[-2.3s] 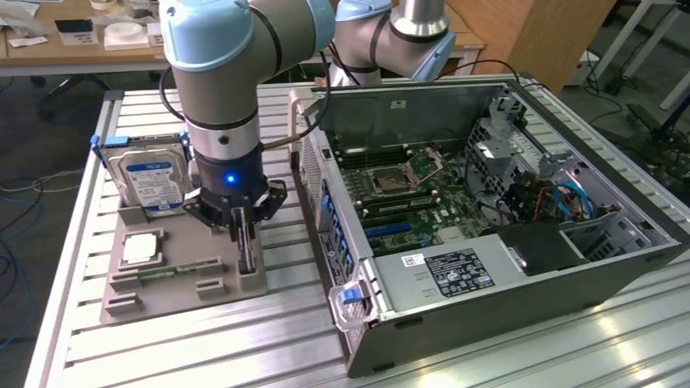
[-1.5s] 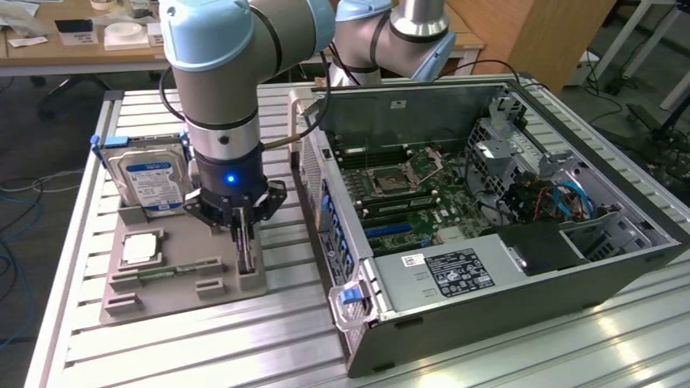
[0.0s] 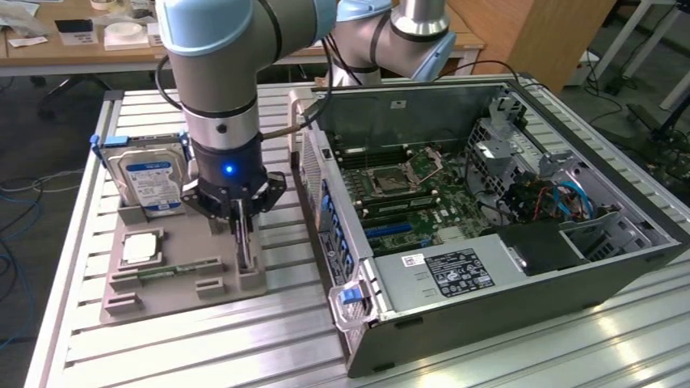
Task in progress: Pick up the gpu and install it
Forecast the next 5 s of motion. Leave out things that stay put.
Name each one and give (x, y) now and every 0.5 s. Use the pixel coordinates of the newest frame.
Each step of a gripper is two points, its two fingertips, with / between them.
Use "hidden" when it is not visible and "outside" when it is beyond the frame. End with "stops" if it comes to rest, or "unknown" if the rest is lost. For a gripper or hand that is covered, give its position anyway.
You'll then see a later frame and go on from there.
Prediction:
graphics card: (243, 227) (242, 225) (241, 222) (240, 219) (239, 217) (239, 214) (238, 211) (238, 208) (237, 204) (236, 200) (235, 195)
gripper: (248, 228)/(235, 230) (247, 226)/(235, 227) (247, 222)/(234, 224) (247, 219)/(234, 221) (246, 216)/(233, 217) (246, 212)/(232, 214) (245, 210)/(232, 211) (245, 208)/(232, 209) (245, 205)/(231, 206) (244, 201)/(230, 202) (243, 195)/(229, 197)

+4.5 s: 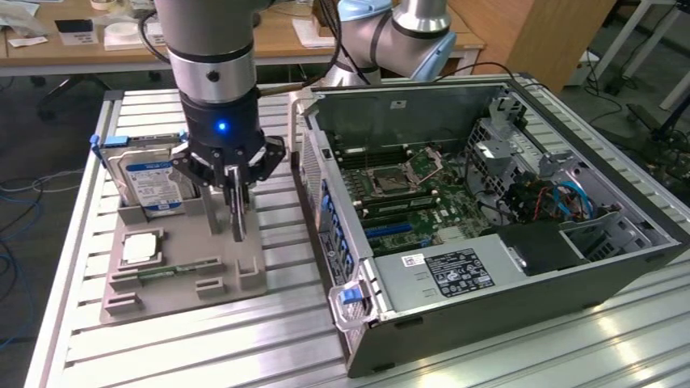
graphics card: (236, 200) (235, 195) (234, 189) (232, 182) (231, 176) (230, 167) (228, 158) (227, 150) (226, 140) (223, 127) (222, 120)
gripper: (244, 201)/(230, 202) (243, 195)/(229, 197) (242, 190)/(228, 191) (241, 183)/(227, 185) (240, 175)/(226, 177) (239, 167)/(224, 169) (238, 159)/(223, 161) (237, 153)/(222, 154) (237, 150)/(221, 151) (235, 138)/(218, 139) (233, 128)/(216, 129)

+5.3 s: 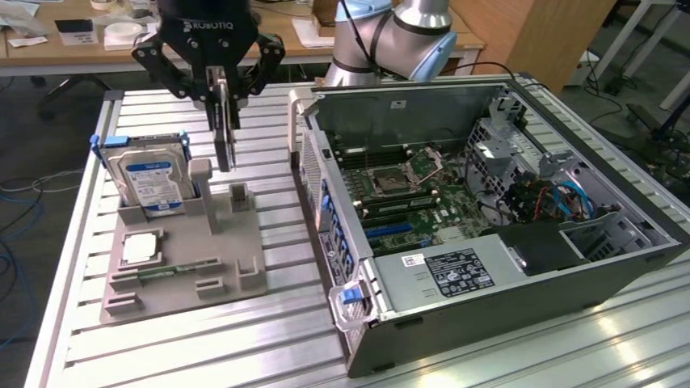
graphics card: (222, 116) (236, 115) (254, 114) (271, 113) (287, 112) (301, 111) (315, 110) (329, 109) (343, 108) (365, 106) (389, 105)
gripper: (233, 128)/(217, 129) (243, 127)/(226, 128) (261, 125)/(245, 126) (276, 124)/(260, 125) (290, 123)/(274, 124) (303, 122)/(287, 123) (316, 121)/(301, 121) (330, 120)/(315, 120) (342, 118)/(327, 119) (353, 117)/(339, 118) (381, 115)/(368, 116)

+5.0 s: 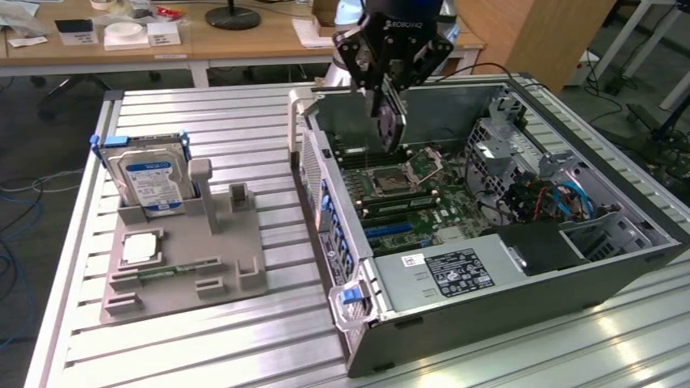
graphics card: (389, 105) (399, 104) (409, 103) (419, 103) (429, 102) (439, 101) stops
gripper: (381, 115)/(368, 116) (395, 114)/(382, 115) (405, 113)/(392, 114) (415, 112)/(402, 113) (425, 111)/(412, 112) (434, 110)/(422, 111) stops

